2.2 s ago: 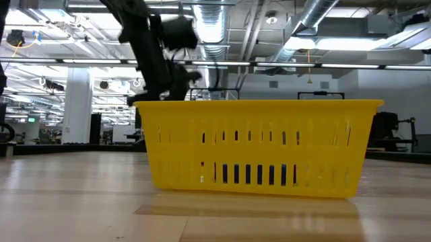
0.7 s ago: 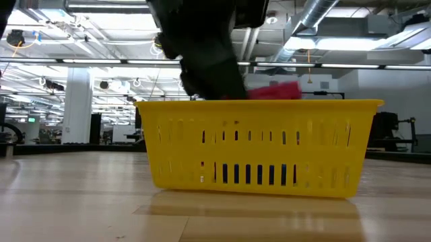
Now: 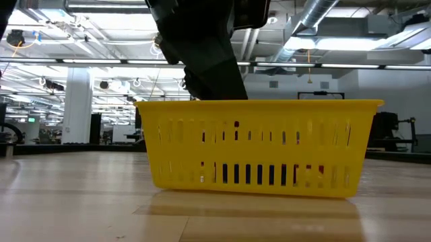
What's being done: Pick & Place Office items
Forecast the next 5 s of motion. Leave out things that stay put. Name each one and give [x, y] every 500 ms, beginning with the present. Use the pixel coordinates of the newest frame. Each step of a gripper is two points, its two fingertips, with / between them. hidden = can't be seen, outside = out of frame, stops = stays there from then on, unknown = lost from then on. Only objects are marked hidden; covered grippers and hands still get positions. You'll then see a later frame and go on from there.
small red notebook: [283, 146] [293, 155] [295, 165] [296, 175] stops
small red notebook: hidden hidden hidden hidden hidden hidden hidden [226, 62] [254, 56] [264, 80] [268, 112]
robot's left gripper: [240, 121]/[241, 104] [216, 78]/[208, 76] [203, 107]/[181, 114] [221, 123]/[193, 130] [231, 127]/[204, 134] [231, 150]/[205, 157] [224, 158]/[211, 162] [243, 80]/[234, 80] [259, 44]/[258, 27] [261, 82]/[267, 71] [263, 115]/[269, 106]

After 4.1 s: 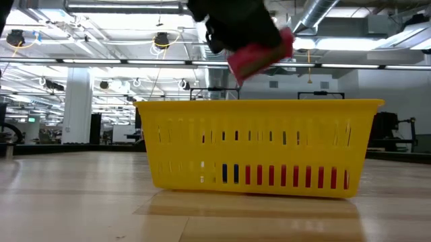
small red notebook: [261, 55] [265, 86] [269, 118] [273, 149] stops
robot's left gripper: [269, 56]/[272, 42] [263, 98]/[268, 89] [263, 115]/[269, 106] [226, 22]/[226, 10] [176, 30]/[172, 24] [137, 52]/[122, 42] [127, 76]/[115, 67] [125, 77]/[112, 67] [125, 78]/[112, 67] [122, 94]/[112, 87] [126, 88]/[121, 85]
robot's right gripper: outside outside outside [400, 55]/[412, 72] [339, 90]/[358, 99] [338, 109]/[354, 114] [337, 117]/[354, 120] [331, 146]/[349, 151] [335, 167]/[353, 165] [320, 159]/[329, 159] [301, 80]/[306, 90]

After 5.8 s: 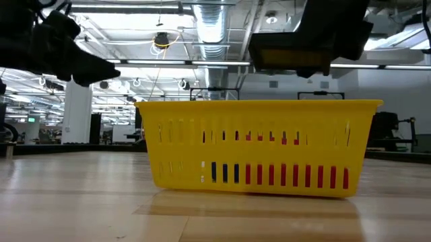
yellow plastic basket: [258, 148] [275, 142] [269, 147] stops
small red notebook: [296, 175] [311, 173] stops
small red notebook: [273, 149] [286, 147] stops
small black notebook: [290, 54] [303, 116] [282, 108] [266, 141] [259, 154] stops
robot's left gripper: [121, 75]/[115, 69] [123, 88]/[118, 84] [123, 90]/[118, 86] [123, 90]/[118, 86] [124, 88]/[119, 84] [124, 88]/[119, 84] [124, 88]/[119, 84] [125, 86]/[119, 82] [125, 85]/[120, 80] stops
robot's right gripper: [301, 52]/[302, 72] [320, 104]/[318, 120] [298, 103]/[297, 117] [290, 90]/[294, 110] [280, 65]/[294, 69] [265, 120]/[283, 123] [265, 136]/[282, 139] [267, 155]/[286, 156] [272, 152]/[291, 154] [276, 134]/[296, 137] [280, 150]/[300, 151]

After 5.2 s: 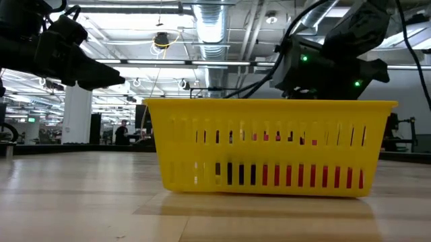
small black notebook: hidden hidden [318, 28] [297, 33] [294, 53] [312, 80] [314, 104] [315, 128] [317, 142] stops
robot's right gripper: [280, 160]/[301, 161] [287, 162]/[299, 163] [283, 90]/[292, 98] [275, 26]/[277, 53] [266, 18]/[271, 57] [281, 80]/[286, 99] [276, 77]/[284, 100] [286, 61]/[293, 75] [294, 38]/[290, 53] [310, 41]/[293, 60] [350, 62]/[332, 75]

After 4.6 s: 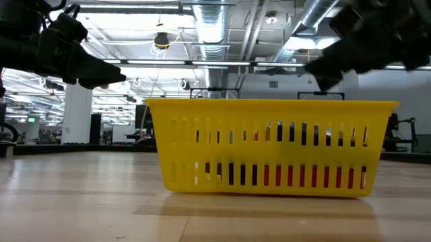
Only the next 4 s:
robot's right gripper: [318, 47]/[301, 64] [355, 62]/[337, 74] [355, 50]/[340, 58] [348, 53]/[336, 65] stops

